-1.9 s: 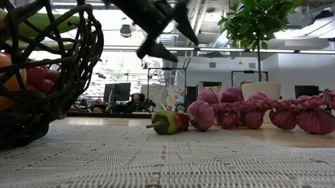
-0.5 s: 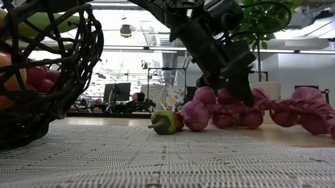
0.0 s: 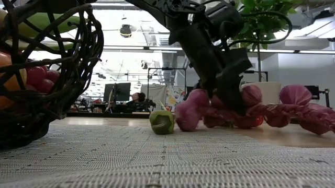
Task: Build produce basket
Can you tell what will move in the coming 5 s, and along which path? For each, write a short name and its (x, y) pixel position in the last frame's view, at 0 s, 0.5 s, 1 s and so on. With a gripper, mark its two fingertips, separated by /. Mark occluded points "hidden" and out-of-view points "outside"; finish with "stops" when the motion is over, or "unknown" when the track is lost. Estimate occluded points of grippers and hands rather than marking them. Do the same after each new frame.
purple onion braid: (256, 109) (243, 68) (171, 1) hidden hidden (44, 5) (47, 19) stops
robot's left gripper: (234, 117)/(241, 117) (233, 67)/(240, 64) outside outside outside outside (50, 27)/outside (102, 27)/outside (199, 28)/(206, 15) (240, 66)/(252, 58) (259, 89)/(269, 86)

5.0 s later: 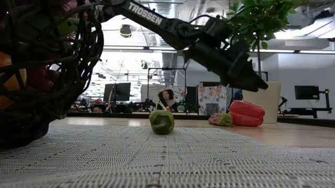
red bell pepper: (247, 113) (238, 114) (239, 102) (224, 60) (171, 2) hidden hidden hidden hidden hidden hidden
green and red chili pepper: (220, 120) (212, 119) (208, 119) stops
robot's left gripper: (259, 89)/(269, 86) (246, 117)/(254, 119) (240, 126)/(247, 128) (238, 69)/(246, 60) (178, 14)/outside outside outside outside outside outside outside

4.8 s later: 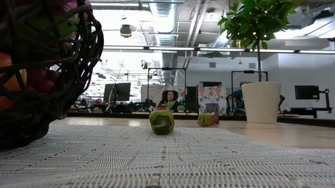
green and orange-red chili pepper: (162, 122) (162, 122) (162, 122) (162, 122) (162, 122) (170, 122) (169, 122) (189, 98) (169, 5) hidden hidden
robot's left gripper: outside outside (134, 19)/(151, 2) (165, 89)/(194, 77) (151, 102)/(187, 98) (147, 123)/(187, 123) (160, 124)/(180, 124) (186, 105)/(198, 103) (160, 8)/outside outside outside

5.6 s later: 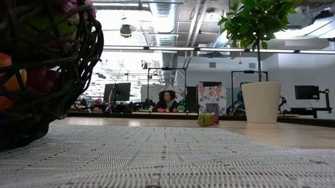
green and red chili pepper: (208, 119) (208, 119) (208, 119) (208, 119) (207, 119) (209, 118) (218, 107) (217, 59) (202, 14) hidden hidden
robot's left gripper: outside outside (184, 39)/(199, 37) (199, 82)/(214, 79) (204, 106)/(221, 105) (200, 122)/(217, 122) (213, 124)/(218, 123) (224, 68)/(231, 64) (178, 1)/outside outside outside

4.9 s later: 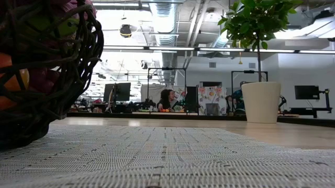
robot's left gripper: outside outside outside outside outside outside outside outside outside outside (83, 6)/outside
robot's right gripper: outside outside outside outside outside outside outside outside outside outside (242, 14)/(239, 20)

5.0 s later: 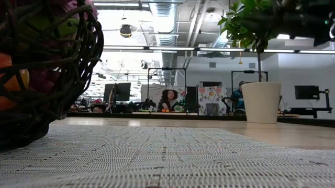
robot's left gripper: (83, 6)/outside (87, 35)/(80, 16) (89, 39)/(83, 22) (90, 46)/(86, 33) stops
robot's right gripper: (242, 14)/(239, 20) (248, 27)/(245, 33) (252, 34)/(248, 39) (251, 46)/(247, 51) (251, 57)/(248, 62) (253, 67)/(251, 71) (259, 82)/(257, 86) stops

